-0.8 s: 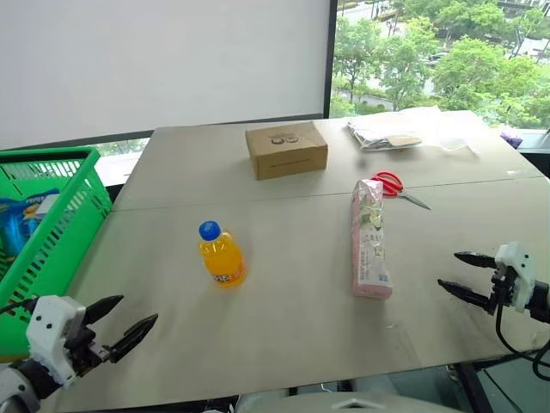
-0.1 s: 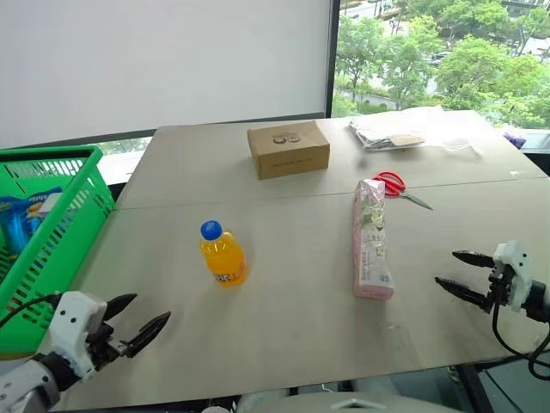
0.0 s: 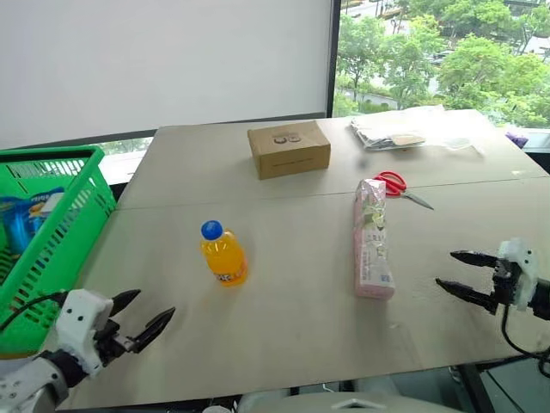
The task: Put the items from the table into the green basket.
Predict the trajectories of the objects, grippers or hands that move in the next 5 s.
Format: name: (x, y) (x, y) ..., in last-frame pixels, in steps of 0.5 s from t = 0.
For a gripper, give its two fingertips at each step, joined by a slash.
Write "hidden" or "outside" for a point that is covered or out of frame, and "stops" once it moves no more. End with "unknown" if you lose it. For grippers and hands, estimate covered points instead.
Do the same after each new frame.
orange soda bottle with blue cap: (223, 256) (223, 256) (223, 256) (223, 256) (174, 191) hidden hidden hidden hidden hidden hidden
long pink tissue pack: (372, 240) (372, 240) (372, 240) (372, 240) (372, 240) (386, 246) (387, 248) (383, 246) (365, 240) (355, 237) (354, 236)
left gripper: (141, 290)/(175, 307) (167, 277)/(203, 293) (194, 265)/(231, 279) (217, 253)/(253, 265) (174, 189)/(210, 199) outside outside (148, 169)/(180, 173) (310, 192)/(337, 208) (260, 196)/(281, 221) (227, 194)/(246, 224)
right gripper: (449, 254)/(436, 280) (432, 238)/(423, 269) (414, 221)/(410, 259) (400, 209)/(400, 251) (392, 200)/(394, 245) (376, 156)/(382, 201) (378, 158)/(380, 202) (388, 184)/(383, 223) (404, 227)/(386, 255) (376, 234)/(354, 246) (364, 235)/(343, 244)

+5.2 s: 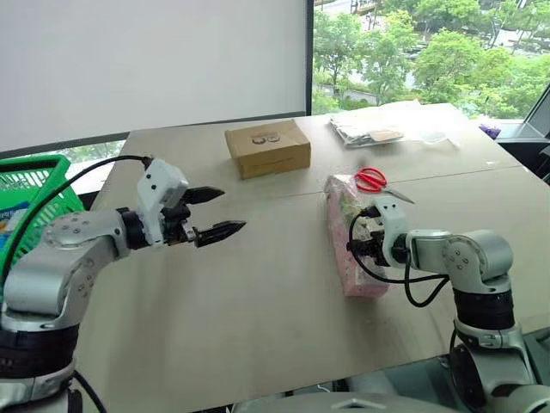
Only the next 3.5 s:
long pink tissue pack: (355, 237) (333, 202) (274, 161) (214, 119) (135, 86) (45, 179) (41, 201) (39, 212)
left gripper: (225, 192)/(246, 222) (248, 188)/(272, 206) (217, 150)/(238, 159) (185, 111)/(204, 113) (125, 79)/(141, 73) (36, 170)/(54, 162) (10, 148)/(36, 145) (157, 189)/(186, 197)
right gripper: (365, 235)/(346, 246) (348, 211)/(327, 217) (349, 203)/(332, 221) (350, 195)/(337, 225) (344, 177)/(336, 220) (336, 169)/(331, 213) (337, 165)/(331, 207) (377, 195)/(361, 226)

